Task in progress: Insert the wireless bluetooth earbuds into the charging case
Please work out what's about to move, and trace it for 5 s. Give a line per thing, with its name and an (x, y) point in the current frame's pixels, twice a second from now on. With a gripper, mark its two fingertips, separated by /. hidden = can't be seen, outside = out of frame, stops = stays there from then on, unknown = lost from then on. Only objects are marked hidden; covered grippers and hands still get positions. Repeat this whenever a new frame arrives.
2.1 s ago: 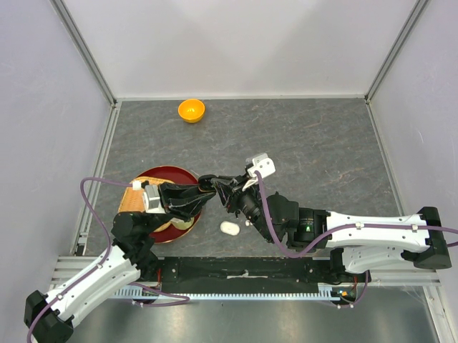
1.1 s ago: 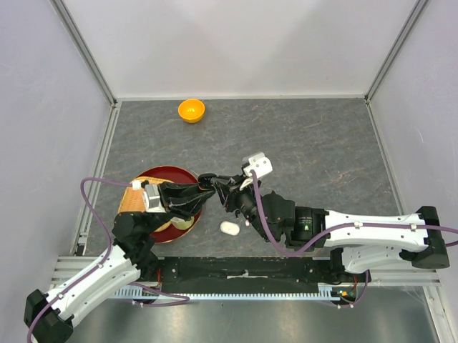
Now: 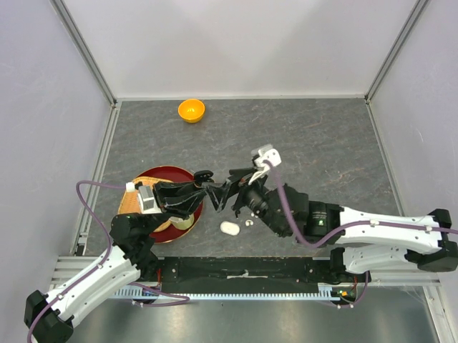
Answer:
black charging case: (204, 178) (205, 177) (207, 176) (207, 176) (206, 176) (201, 175) (196, 175) (190, 173) (190, 173) (184, 174) (174, 176)
robot's left gripper: (208, 180)/(210, 186) (209, 179)/(212, 185) (211, 178)/(214, 184) (212, 179)/(215, 184) (211, 179)/(214, 185) (212, 177)/(215, 183) (203, 174)/(206, 180) (192, 171)/(197, 177) (193, 172)/(198, 177) (186, 173)/(191, 178) (177, 176)/(182, 180)
robot's right gripper: (205, 181)/(229, 169) (216, 165)/(233, 164) (202, 183)/(213, 185) (198, 184)/(207, 185) (203, 180)/(209, 181) (203, 179)/(210, 181) (215, 175)/(230, 172) (243, 152)/(263, 154) (250, 150)/(274, 155) (259, 150)/(283, 159) (245, 181)/(265, 184)

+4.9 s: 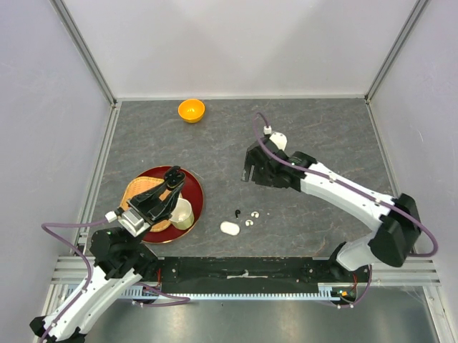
black earbud: (238, 213) (238, 213) (238, 213) (238, 213) (238, 213) (238, 213) (238, 213) (237, 213) (237, 214) (236, 208) (237, 185)
robot's right gripper: (245, 176)/(266, 180) (239, 190)/(257, 194) (230, 202)/(244, 205) (231, 206)/(243, 209) (232, 207)/(242, 209) (233, 208)/(243, 211) (234, 209)/(242, 211) (235, 210)/(242, 211) (237, 210)/(241, 211) (237, 210)/(240, 210) (238, 180)/(241, 181)

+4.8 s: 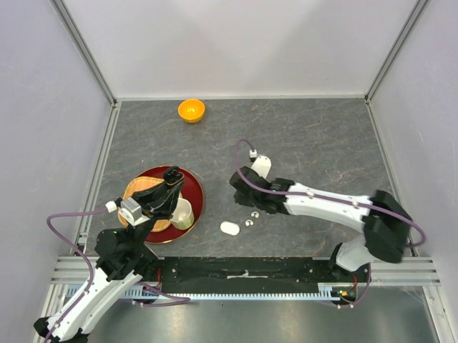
black charging case: (173, 176) (176, 176) (188, 175) (195, 174) (197, 174) (197, 174) (197, 173) (196, 172) (195, 172) (192, 173) (196, 175)
black earbud: (236, 201) (233, 170) (219, 158) (206, 165) (199, 168) hidden hidden hidden hidden hidden hidden
robot's left gripper: (177, 176)/(182, 180) (179, 176)/(184, 180) (193, 175)/(197, 180) (200, 174)/(204, 179) (202, 174)/(206, 179) (203, 174)/(207, 179) (203, 174)/(206, 179) (200, 172)/(204, 177) (200, 173)/(204, 178) (197, 174)/(201, 179) (202, 175)/(206, 180)
robot's right gripper: (237, 195)/(240, 195) (240, 161)/(242, 162) (220, 151)/(222, 151) (207, 161)/(209, 161) (199, 166)/(201, 165) (197, 168)/(199, 167) (195, 169)/(197, 168) (195, 172)/(197, 172) (189, 175)/(200, 170) (191, 168)/(209, 159) (200, 169)/(221, 161)

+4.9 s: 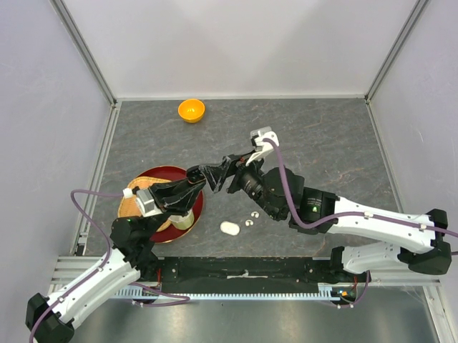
black charging case: (195, 174) (199, 175) (200, 177) (209, 181) (214, 185) (225, 171) (244, 158) (264, 167) (268, 174) (268, 177) (268, 179)
robot's left gripper: (201, 175)/(204, 180) (204, 176)/(207, 181) (203, 177)/(207, 182) (215, 184)/(218, 190) (217, 185)/(220, 191) (221, 178)/(223, 183) (250, 158)/(253, 160) (269, 169)/(272, 168) (270, 179)/(273, 177) (273, 178)/(280, 174) (272, 178)/(281, 176)
robot's right gripper: (202, 164)/(223, 157) (196, 174)/(217, 166) (203, 166)/(225, 159) (205, 155)/(224, 151) (206, 172)/(223, 167) (220, 168)/(238, 165) (273, 146)/(293, 154) (287, 145)/(308, 154) stops

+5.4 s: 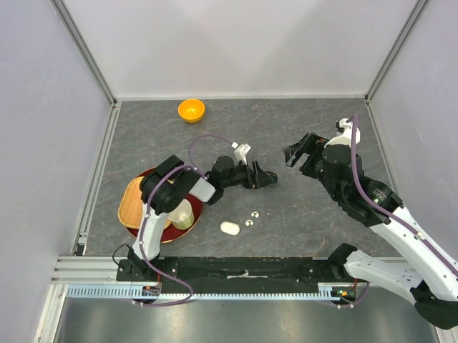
robot's left gripper: (267, 180)/(276, 180) (259, 171)/(268, 176) (266, 168)/(266, 183) (284, 197)/(270, 218) (302, 206)/(287, 223) (312, 210)/(297, 225) (308, 214)/(294, 232) (266, 184)/(270, 208) (209, 165)/(227, 173) (189, 170)/(212, 171) (181, 169)/(202, 167)
robot's right gripper: (286, 148)/(308, 156) (287, 148)/(310, 157) (267, 139)/(288, 146) (246, 135)/(265, 140) (234, 135)/(254, 137) (234, 136)/(254, 137) (247, 134)/(269, 135) (270, 146)/(292, 152) (256, 203)/(275, 196) (247, 221)/(259, 202) (235, 230)/(244, 209)

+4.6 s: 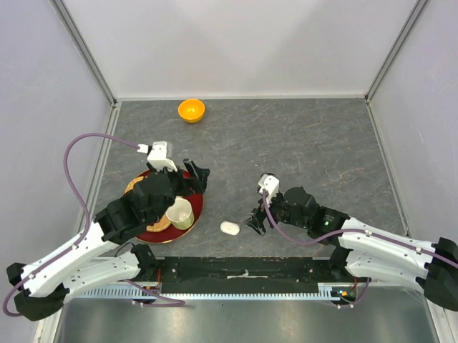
white charging case: (230, 228) (230, 228) (230, 228) (230, 227) (230, 222) (230, 217) (236, 202) (242, 190) (243, 189) (245, 187) (233, 181)
robot's left gripper: (184, 170)/(207, 169) (180, 170)/(202, 168) (178, 174)/(199, 172) (180, 177)/(201, 175) (179, 176)/(199, 174) (179, 176)/(200, 174) (197, 166)/(212, 170) (225, 175)/(238, 179) (239, 185)/(247, 190) (247, 190)/(249, 192) (236, 182)/(240, 184)
robot's right gripper: (245, 222)/(257, 203) (234, 231)/(242, 210) (233, 237)/(237, 216) (229, 237)/(232, 219) (229, 238)/(232, 223) (232, 233)/(234, 224) (235, 201)/(240, 190) (241, 197)/(246, 186) (242, 196)/(247, 185) (242, 195)/(248, 184) (242, 195)/(260, 173)

